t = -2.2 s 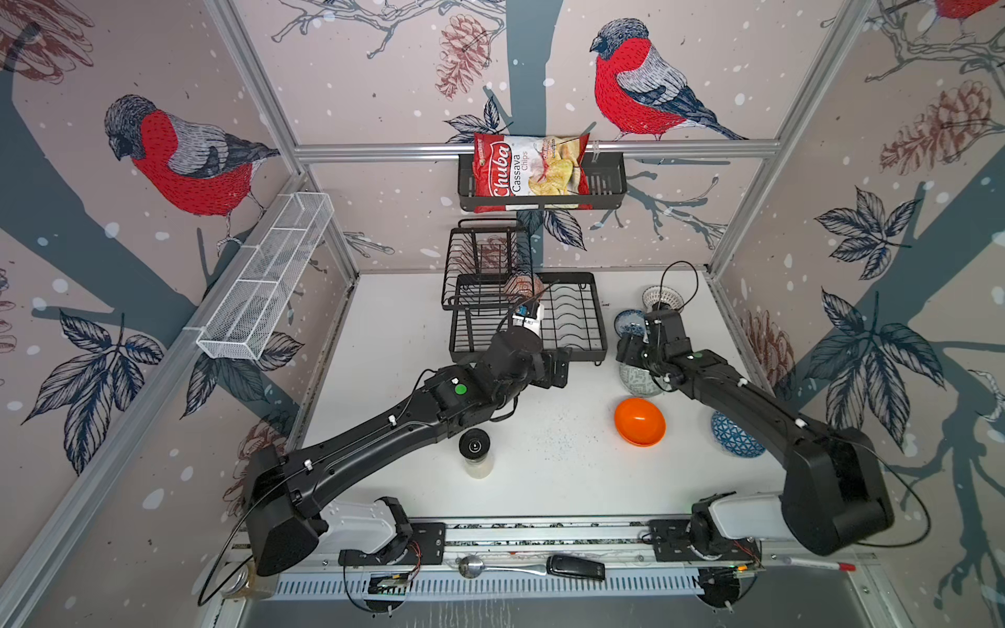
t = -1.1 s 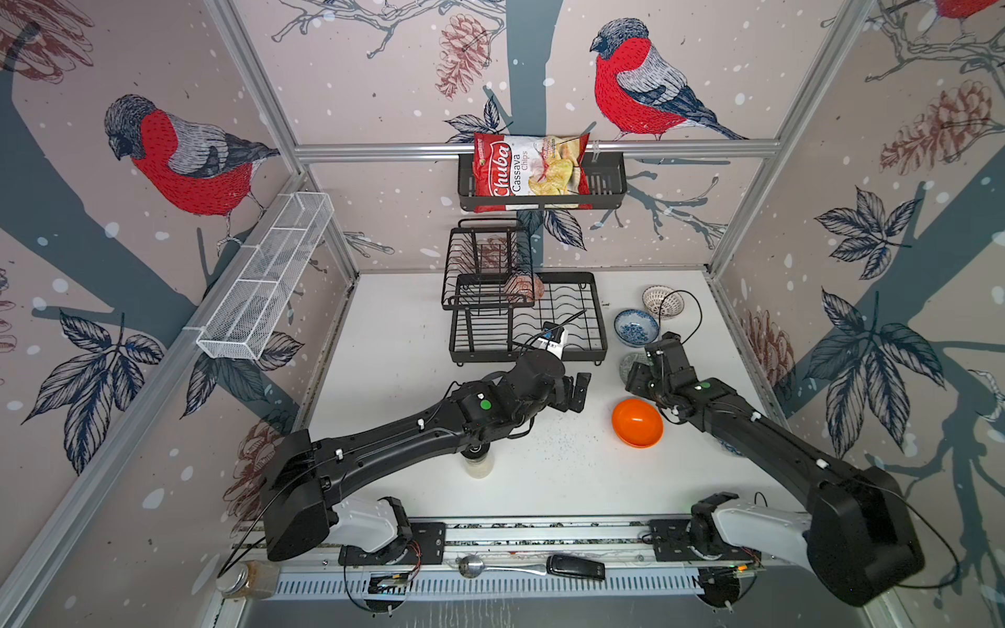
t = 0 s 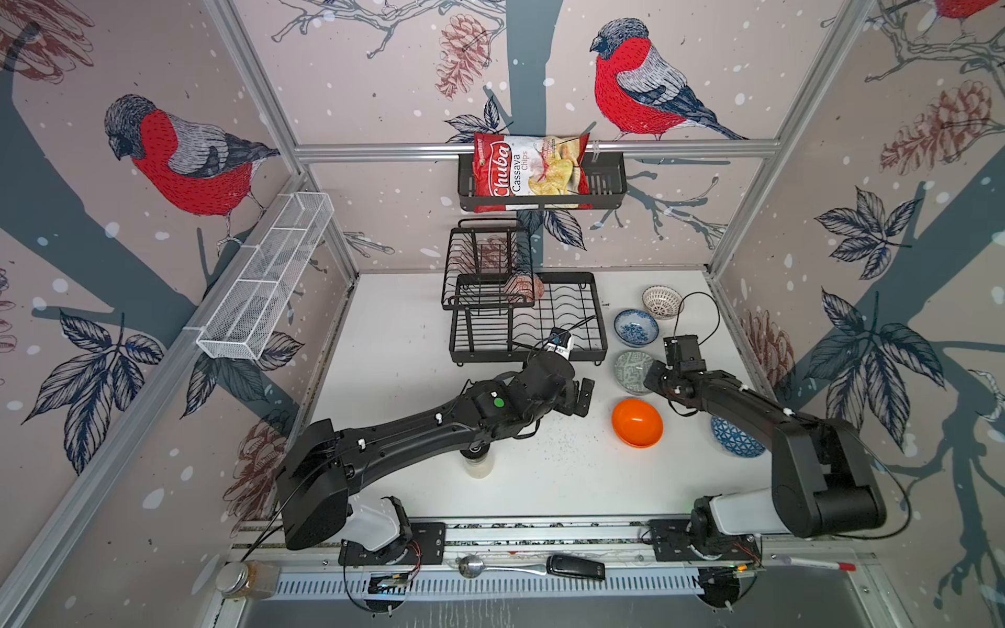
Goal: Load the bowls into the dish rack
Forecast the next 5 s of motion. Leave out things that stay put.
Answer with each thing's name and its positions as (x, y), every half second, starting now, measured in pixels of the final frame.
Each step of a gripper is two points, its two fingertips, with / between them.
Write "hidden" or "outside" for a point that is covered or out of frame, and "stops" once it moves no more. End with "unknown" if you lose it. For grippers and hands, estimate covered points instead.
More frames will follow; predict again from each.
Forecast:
grey-green patterned bowl: (634, 371) (638, 353) (630, 330) (628, 329) (627, 328) (618, 322) (605, 308) (596, 294) (590, 281) (580, 286) (576, 287)
robot's left gripper: (551, 369)/(592, 384) (559, 363)/(599, 373) (582, 336)/(617, 339) (594, 324)/(606, 324) (597, 326)/(601, 326) (593, 322)/(597, 322) (580, 311)/(583, 311) (568, 289)/(571, 288) (561, 281)/(565, 281) stops
robot's right gripper: (654, 380)/(659, 382) (658, 363)/(660, 365) (647, 338)/(650, 340) (641, 332)/(643, 333) (639, 338)/(641, 339) (634, 327)/(641, 332) (632, 313)/(652, 328) (633, 280)/(651, 306) (615, 252)/(619, 281) (591, 250)/(588, 278) (588, 250)/(582, 272)

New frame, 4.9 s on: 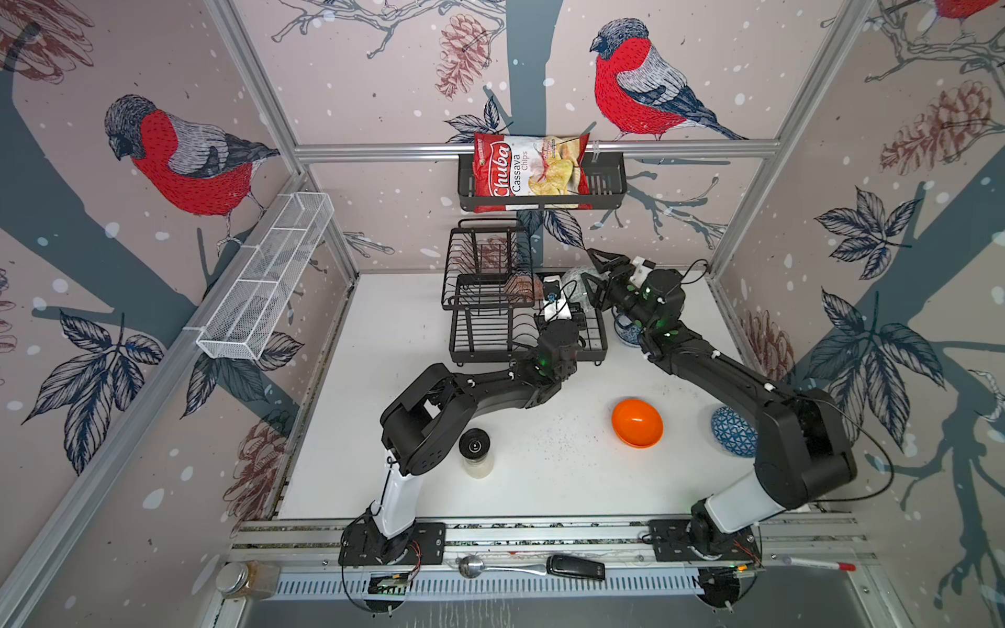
grey-green patterned bowl: (576, 287) (573, 283) (572, 280) (570, 274) (579, 268) (586, 270) (576, 277) (560, 285) (547, 290) (535, 293) (528, 294)
robot's left gripper: (559, 287)/(562, 287) (554, 285)/(558, 284) (551, 284)/(554, 284) (551, 283)/(554, 283) (548, 281)/(571, 281) (525, 266)/(568, 271) (492, 259)/(533, 270) (475, 263)/(516, 277) (484, 264)/(522, 278) stops
robot's right gripper: (590, 250)/(584, 272) (580, 254)/(577, 266) (579, 258)/(577, 263) (579, 258)/(577, 261) (590, 253)/(589, 255) (606, 257)/(605, 259) (577, 269)/(577, 270) (565, 276)/(565, 278) (549, 282)/(548, 283) (534, 278)/(534, 280) (523, 280)/(523, 282)

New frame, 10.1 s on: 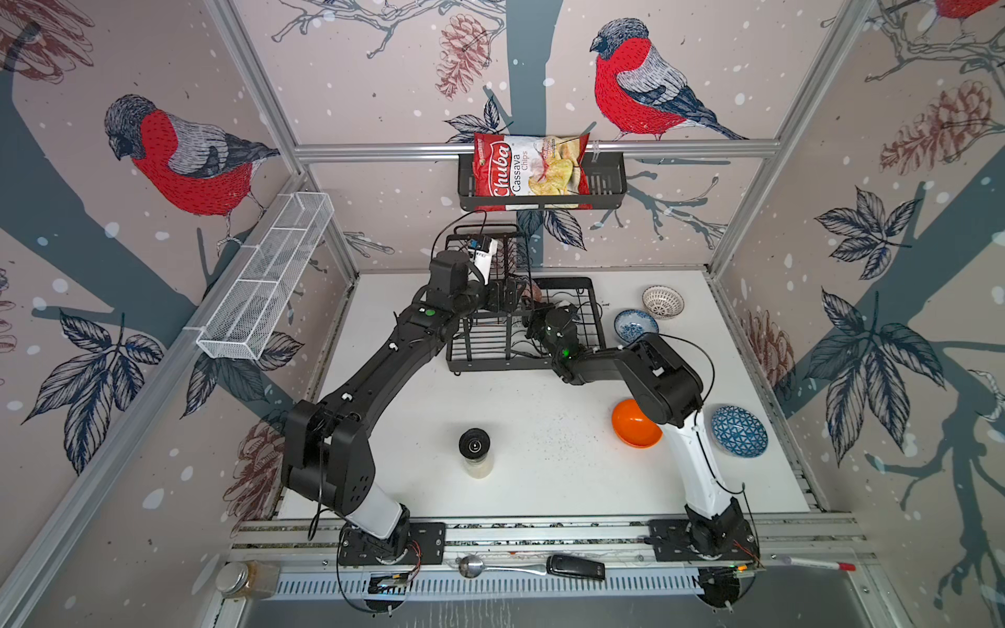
robot's left gripper: (490, 275)/(524, 284) (491, 276)/(526, 284) (493, 276)/(527, 284) (493, 275)/(527, 284) (494, 275)/(528, 284) (494, 275)/(528, 284) (494, 275)/(528, 284) (494, 275)/(528, 284) (493, 274)/(527, 283) (487, 272)/(523, 280) (479, 258)/(517, 266)
robot's right gripper: (521, 298)/(521, 300) (521, 300)/(520, 304) (522, 300)/(520, 306) (522, 298)/(520, 305) (524, 298)/(522, 306) (525, 297)/(523, 306) (527, 298)/(525, 309) (528, 296)/(526, 311) (531, 295)/(529, 311) (536, 287)/(532, 313) (552, 281)/(550, 312)

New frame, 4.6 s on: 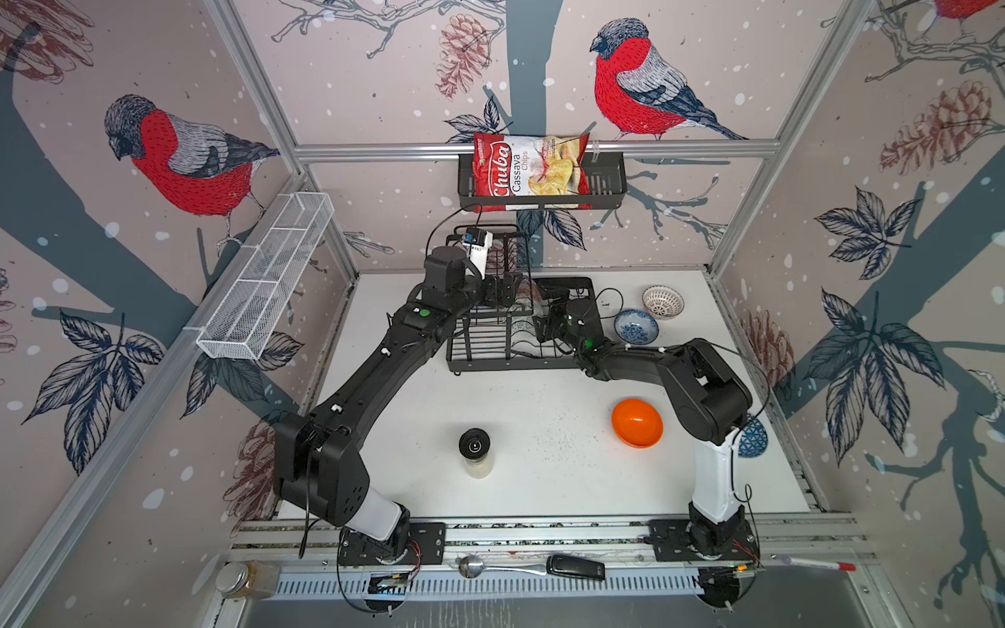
robot's left gripper: (484, 268)/(521, 276) (475, 259)/(514, 266) (484, 279)/(528, 283) (518, 314)/(562, 323) (507, 313)/(550, 324) (496, 311)/(541, 319) (497, 318)/(541, 325) (496, 317)/(539, 323) (500, 322)/(541, 328) (544, 341)/(582, 355) (551, 352)/(589, 366)
robot's right gripper: (537, 285)/(533, 315) (559, 279)/(558, 309) (590, 292)/(613, 312) (597, 336)/(614, 344) (595, 341)/(603, 343) (595, 335)/(597, 336) (593, 332)/(595, 332) (588, 328)/(595, 328) (583, 310)/(615, 314) (615, 345)/(651, 355) (629, 382)/(660, 396)

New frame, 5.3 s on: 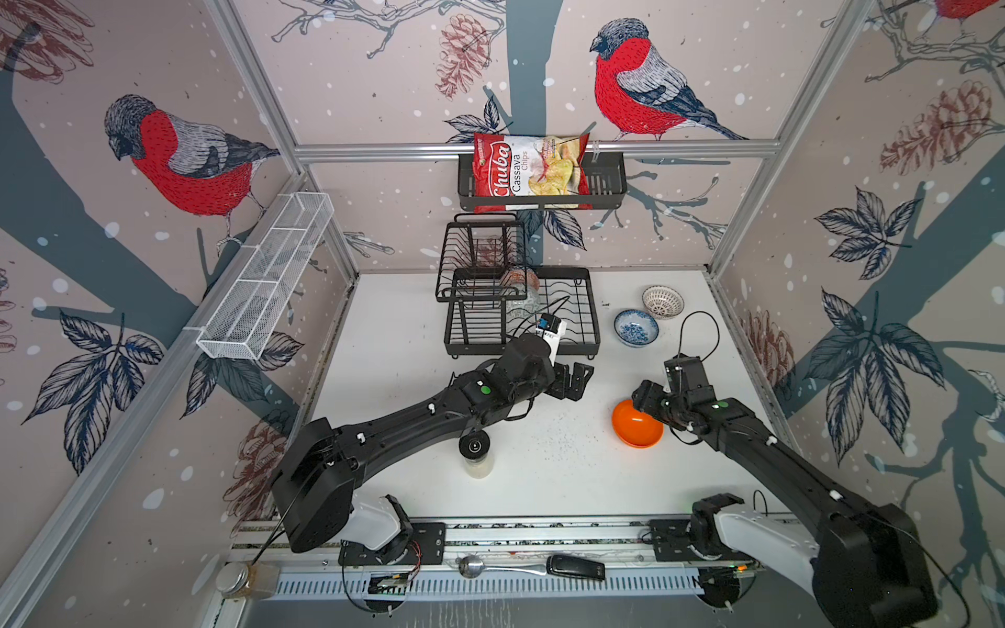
orange bowl: (638, 421) (630, 422) (616, 408) (598, 388) (590, 380) (593, 363) (596, 345) (598, 336) (594, 341) (583, 344) (586, 334)
robot's left gripper: (555, 357)/(592, 370) (558, 360)/(594, 372) (559, 359)/(595, 372) (555, 366)/(592, 377) (540, 379)/(577, 384) (550, 369)/(586, 369) (553, 350)/(585, 346) (563, 343)/(585, 340) (575, 342)/(583, 341) (568, 346)/(571, 346) (572, 339)/(575, 338)
robot's right gripper: (633, 395)/(659, 408) (629, 409)/(650, 419) (620, 402)/(633, 408) (606, 374)/(616, 378) (605, 380)/(610, 381) (618, 367)/(619, 367) (618, 348)/(619, 348) (622, 338)/(624, 339) (618, 344)/(619, 344) (604, 342)/(609, 343) (601, 336)/(625, 344)

